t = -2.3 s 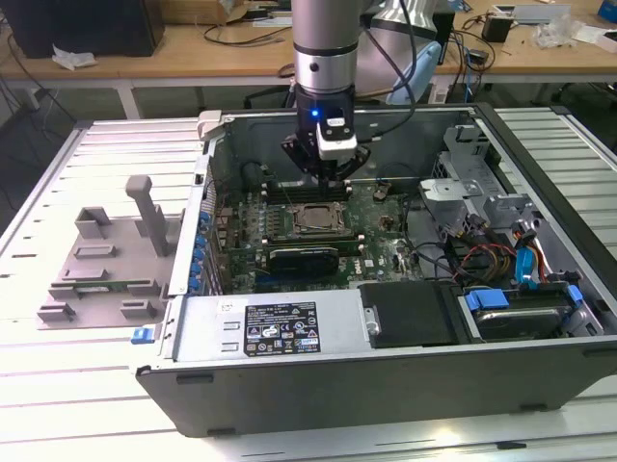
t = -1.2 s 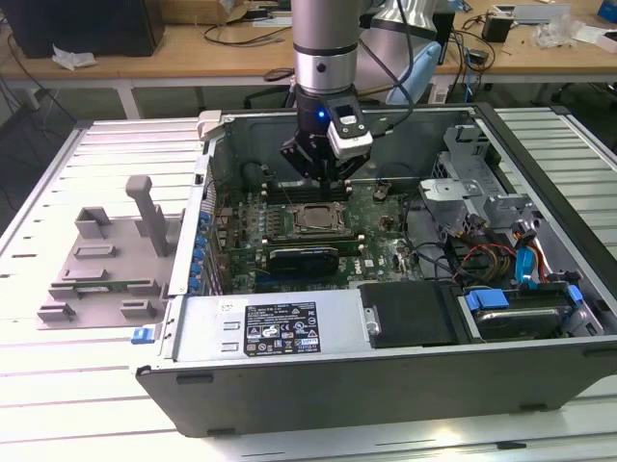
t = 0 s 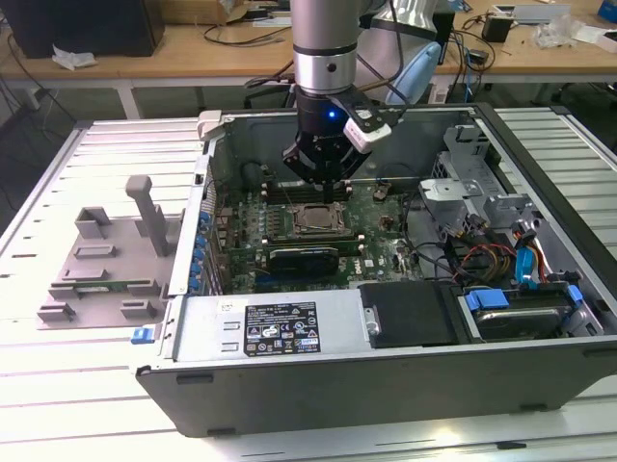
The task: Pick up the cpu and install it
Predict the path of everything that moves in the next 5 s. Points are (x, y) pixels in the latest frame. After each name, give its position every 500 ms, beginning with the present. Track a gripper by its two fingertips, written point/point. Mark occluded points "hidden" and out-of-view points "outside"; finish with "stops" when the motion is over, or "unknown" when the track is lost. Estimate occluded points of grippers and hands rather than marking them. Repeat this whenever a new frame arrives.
gripper: (328, 202)/(327, 202) (328, 202)/(327, 202) (323, 202)/(323, 202) (320, 202)/(320, 202) (320, 202)/(319, 202) (320, 202)/(319, 202) (319, 202)/(319, 202) (315, 202)/(315, 202) (301, 202)/(301, 202) (289, 202)/(289, 202) (283, 201)/(283, 201)

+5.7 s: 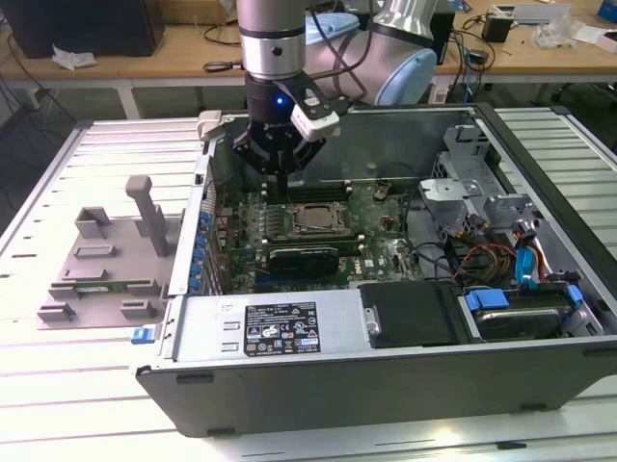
thin metal CPU socket lever: (287, 195) (287, 195) (287, 195) (287, 195) (288, 195) (288, 195) (289, 195) (289, 194) (290, 194) (293, 194) (302, 194)
gripper: (283, 193)/(283, 193) (279, 192)/(278, 192) (272, 192)/(272, 192) (272, 191)/(272, 191) (271, 181)/(271, 181) (269, 176)/(269, 176) (272, 178)/(271, 178) (277, 180)/(277, 180) (278, 180)/(278, 180) (284, 181)/(284, 181) (295, 181)/(295, 181)

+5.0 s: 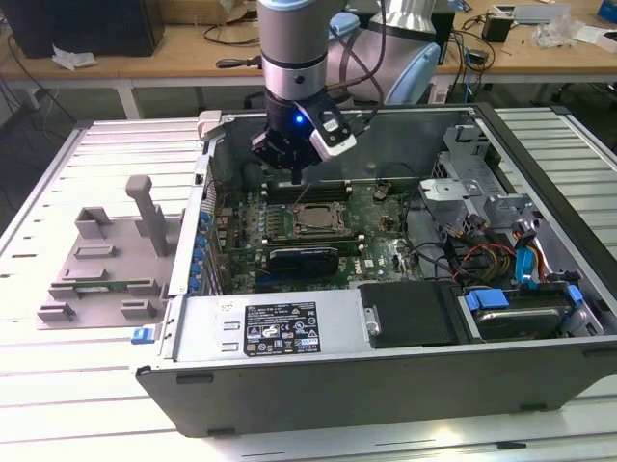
gripper: (295, 181)/(295, 181) (298, 181)/(298, 181) (303, 182)/(303, 182) (305, 186)/(305, 186) (309, 191)/(309, 191) (310, 190)/(310, 190) (310, 188)/(310, 188) (310, 190)/(310, 190) stops

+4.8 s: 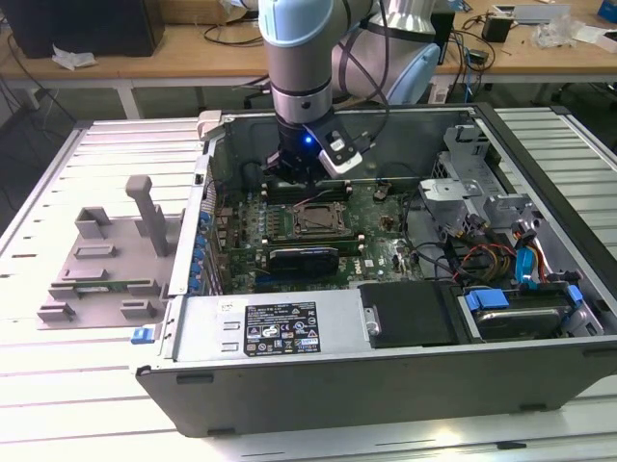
gripper: (311, 194)/(311, 194) (313, 196)/(313, 196) (318, 198)/(318, 198) (321, 198)/(321, 198) (322, 199)/(322, 199) (323, 198)/(322, 198) (322, 197)/(322, 197) (319, 197)/(319, 197) (319, 198)/(319, 198) (321, 198)/(321, 198) (325, 200)/(325, 200)

